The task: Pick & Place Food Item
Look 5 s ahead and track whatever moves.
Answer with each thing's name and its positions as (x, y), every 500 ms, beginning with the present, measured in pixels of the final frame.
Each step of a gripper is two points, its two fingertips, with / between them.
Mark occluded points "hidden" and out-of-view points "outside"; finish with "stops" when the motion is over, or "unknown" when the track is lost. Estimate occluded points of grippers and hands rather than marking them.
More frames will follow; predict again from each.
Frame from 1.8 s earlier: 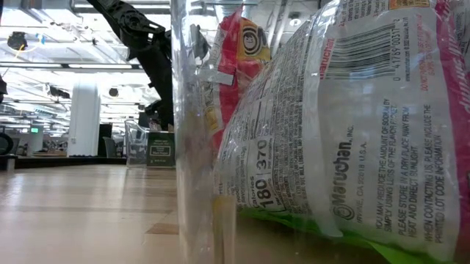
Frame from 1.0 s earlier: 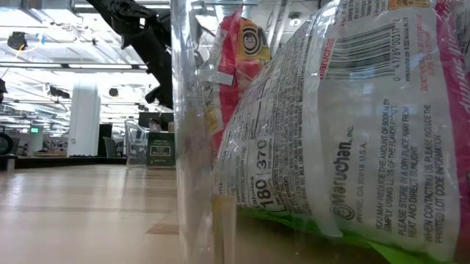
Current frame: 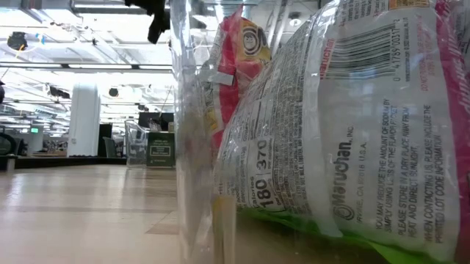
robot's left gripper: (201, 25)/(206, 14) outside outside stops
robot's right gripper: (354, 79)/(354, 79) (354, 79)/(354, 79) (354, 79)/(354, 79) (331, 46)/(331, 47) (321, 36)/(321, 36) (322, 49)/(322, 50) (337, 65)/(338, 66) (345, 80)/(345, 81) (340, 123)/(340, 124) (332, 142)/(332, 142) (328, 147)/(328, 147)

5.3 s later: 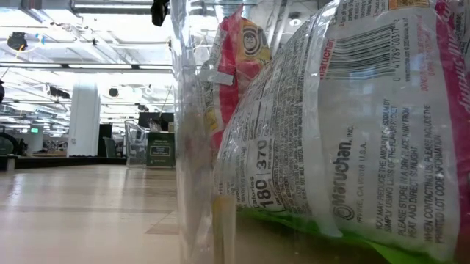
robot's right gripper: (329, 153)/(331, 155) (326, 151)/(337, 158) (321, 154)/(331, 160) (314, 161)/(324, 167) (316, 162)/(320, 165) (317, 163)/(319, 164) (316, 146)/(316, 146) (318, 125)/(318, 125) (321, 94)/(321, 94) (322, 48)/(322, 48) outside

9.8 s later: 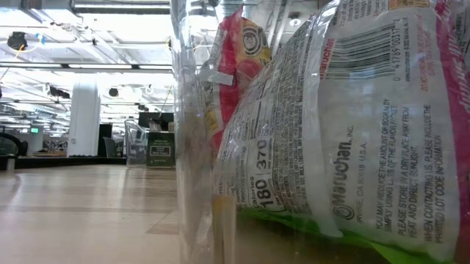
orange chicken ramen packet: hidden hidden hidden hidden hidden hidden (273, 9) (263, 17) (261, 32) (268, 44) (268, 48)

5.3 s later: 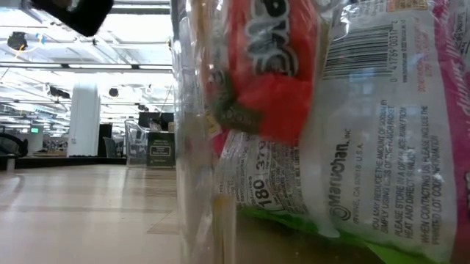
orange chicken ramen packet: (263, 53) (264, 62) (266, 71) (266, 73) (266, 73) (266, 73) (270, 83) stops

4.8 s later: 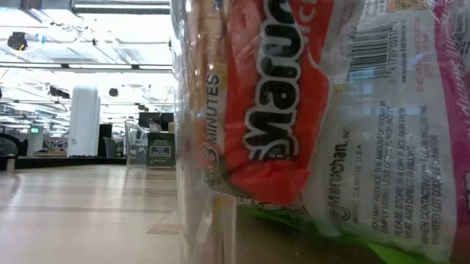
orange chicken ramen packet: (270, 85) (270, 85) (270, 85) (270, 85) (270, 85) (270, 85) (264, 85) (211, 84) (155, 82) stops
clear plastic bin: (334, 131) (334, 131) (334, 131) (334, 131) (334, 131) (334, 131) (330, 131) (296, 131) (261, 131) stops
pink and white shrimp ramen packet: (360, 132) (360, 132) (360, 132) (360, 132) (360, 132) (360, 132) (356, 132) (323, 132) (281, 132) stops
robot's right gripper: outside outside outside/(394, 11) (469, 43)/outside outside outside outside outside outside outside outside

